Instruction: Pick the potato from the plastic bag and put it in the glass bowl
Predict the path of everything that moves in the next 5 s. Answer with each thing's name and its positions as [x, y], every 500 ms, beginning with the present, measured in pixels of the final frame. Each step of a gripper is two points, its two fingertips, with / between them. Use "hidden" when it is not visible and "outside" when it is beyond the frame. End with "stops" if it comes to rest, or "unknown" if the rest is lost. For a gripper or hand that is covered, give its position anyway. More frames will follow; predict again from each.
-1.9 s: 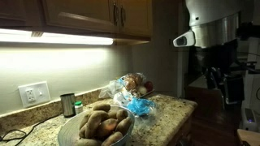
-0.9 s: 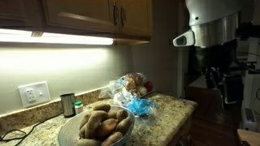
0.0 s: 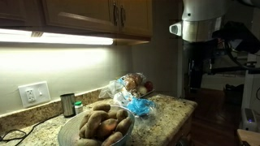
black robot gripper: [194, 93]/[196, 87] [183, 89]/[188, 84] [177, 86]/[181, 82] [175, 87]/[180, 83] [171, 87]/[176, 83] [165, 86]/[170, 83] [159, 85]/[164, 83] [158, 87]/[163, 85] [156, 92]/[160, 89] [152, 95]/[156, 92] [149, 97]/[153, 94]

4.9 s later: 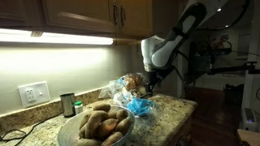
black robot gripper: [149, 97]/[154, 93] [148, 98]/[152, 94] [147, 99]/[151, 96] [146, 99]/[149, 96] [145, 100]/[148, 97] [143, 100]/[145, 98] [143, 101]/[145, 99] stops

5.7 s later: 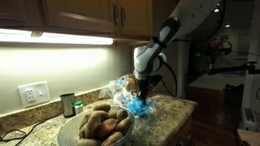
black robot gripper: [144, 105]/[145, 102] [142, 105]/[143, 102] [140, 104]/[142, 102] [138, 104]/[141, 102] [138, 104]/[140, 102] [137, 104]/[139, 102] [137, 104]/[139, 102] [135, 105]/[139, 102] [134, 107]/[141, 104] [135, 108]/[142, 105] [137, 106]/[143, 103]

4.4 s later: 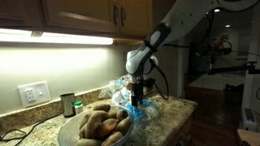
brown potato: hidden hidden hidden hidden hidden hidden hidden [139, 107] [140, 104] [142, 100] [142, 96]
black robot gripper: [134, 108]/[141, 105] [136, 107]/[143, 103] [138, 106]/[144, 102] [137, 106]/[143, 102] [136, 107]/[142, 104] [135, 108]/[141, 105] [134, 109]/[140, 106] [135, 109]/[139, 106] [136, 106]/[140, 103] [138, 102]/[142, 100] [138, 98]/[142, 95]

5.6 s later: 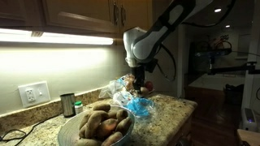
brown potato: [142, 91] [137, 89] [130, 90] [121, 93] [113, 96] [111, 107] [115, 109] stops
black robot gripper: [138, 93]/[142, 90] [132, 92]/[136, 89] [125, 93]/[129, 89] [116, 96]/[120, 92] [108, 100]/[112, 95] [107, 112]/[109, 106] [113, 115]/[113, 108] [114, 116]/[113, 109] [112, 117]/[112, 109] stops

